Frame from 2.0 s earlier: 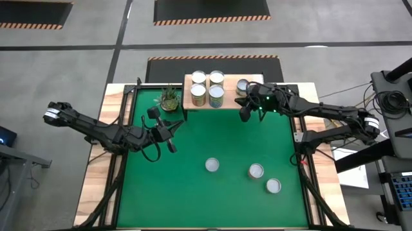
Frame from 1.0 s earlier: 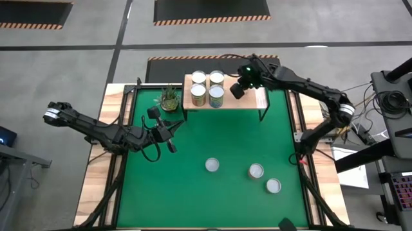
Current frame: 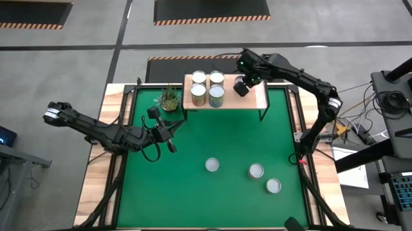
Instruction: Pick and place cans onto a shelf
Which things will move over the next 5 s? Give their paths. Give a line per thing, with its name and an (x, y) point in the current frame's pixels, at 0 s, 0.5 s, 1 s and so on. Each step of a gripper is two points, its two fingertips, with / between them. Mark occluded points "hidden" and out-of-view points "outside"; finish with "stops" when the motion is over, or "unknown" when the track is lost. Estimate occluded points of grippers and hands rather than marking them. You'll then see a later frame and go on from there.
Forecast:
robot's right gripper: (247, 81)/(247, 81) (239, 90)/(239, 90) (242, 77)/(242, 77) (239, 82)/(239, 82) (232, 82)/(232, 82) (233, 80)/(233, 80) (234, 125)/(234, 125) (260, 169)/(260, 169) (253, 171)/(253, 171) (248, 160)/(248, 160) (263, 148)/(263, 148)

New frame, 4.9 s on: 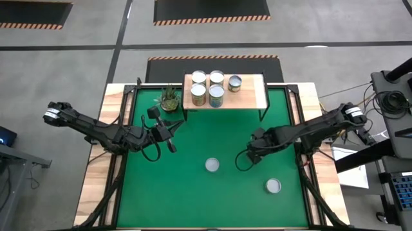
red-labelled can: hidden hidden hidden (237, 169) (232, 172) (230, 172) (230, 172) (230, 172) (229, 174) (227, 166) (231, 134)
robot's left gripper: (183, 120)/(183, 120) (183, 120)/(183, 120) (183, 120)/(183, 120) (183, 120)/(183, 120) (183, 120)/(183, 120) (183, 120)/(183, 120) (183, 120)/(183, 120) (183, 120)/(183, 120) (183, 119)/(183, 119) (186, 123)/(186, 123) (194, 133)/(194, 133)
robot's right gripper: (260, 149)/(260, 149) (254, 159)/(254, 159) (251, 160)/(251, 160) (247, 167)/(247, 167) (240, 172)/(240, 172) (242, 173)/(242, 172) (243, 175)/(243, 165) (236, 179)/(235, 165) (229, 182)/(227, 169) (228, 179)/(225, 167) (230, 137)/(233, 123)

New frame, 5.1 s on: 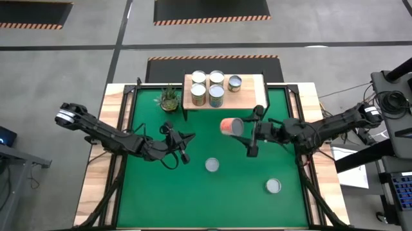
red-labelled can: (232, 126) (232, 126) (239, 114) (242, 100) (242, 98) (238, 99) (235, 99) stops
robot's right gripper: (231, 134)/(233, 120) (233, 132)/(233, 117) (236, 136)/(233, 122) (240, 107)/(247, 97) (239, 102)/(244, 93) (235, 103)/(240, 94) (231, 103)/(237, 94) (232, 102)/(239, 92) (237, 102)/(243, 91) (234, 96)/(235, 95) (235, 96)/(235, 96)

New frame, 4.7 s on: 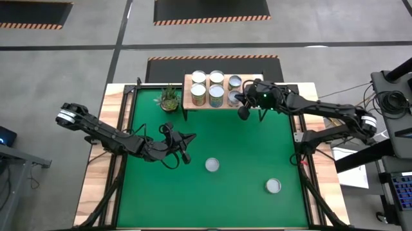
robot's left gripper: (195, 134)/(195, 134) (195, 134)/(195, 134) (195, 134)/(195, 134) (195, 134)/(195, 134) (195, 134)/(195, 134) (195, 134)/(195, 134) (195, 134)/(195, 134) (201, 152)/(201, 152) (194, 163)/(194, 163) (199, 169)/(199, 169) (199, 168)/(199, 168)
robot's right gripper: (234, 96)/(234, 96) (236, 97)/(236, 97) (236, 95)/(236, 95) (232, 98)/(232, 98) (234, 96)/(234, 96) (234, 95)/(234, 95) (245, 93)/(245, 93) (236, 134)/(236, 134) (235, 164)/(235, 164) (226, 169)/(227, 162) (216, 171)/(218, 158)

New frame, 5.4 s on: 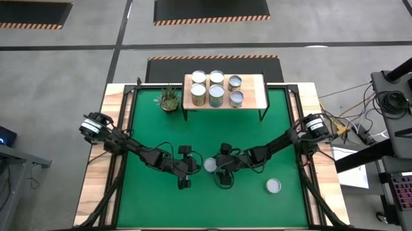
short silver can: (210, 165) (210, 165) (221, 155) (254, 99) (253, 88) (252, 88) (251, 89) (251, 89) hidden (252, 85) (252, 85)
robot's right gripper: (211, 172)/(212, 159) (211, 171)/(211, 160) (221, 163)/(221, 151) (250, 106)/(256, 97) (250, 89)/(258, 84) (247, 90)/(256, 84) (253, 85)/(261, 79) (250, 87)/(251, 87) (249, 82)/(249, 82) (252, 83)/(252, 83) (253, 82)/(253, 82)

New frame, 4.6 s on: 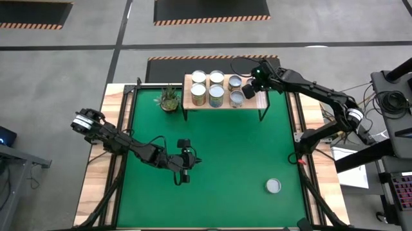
short orange-labelled can: (273, 186) (273, 186) (273, 186) (273, 186) hidden hidden hidden hidden (249, 165) (240, 158) (233, 160)
robot's right gripper: (252, 84)/(253, 84) (251, 88)/(252, 88) (270, 152)/(270, 152) (273, 184)/(273, 184) (269, 188)/(276, 184) (268, 193)/(281, 186) (268, 192)/(281, 185) (269, 190)/(278, 184) (249, 173)/(256, 164) (234, 163)/(237, 148) (236, 166)/(239, 151)

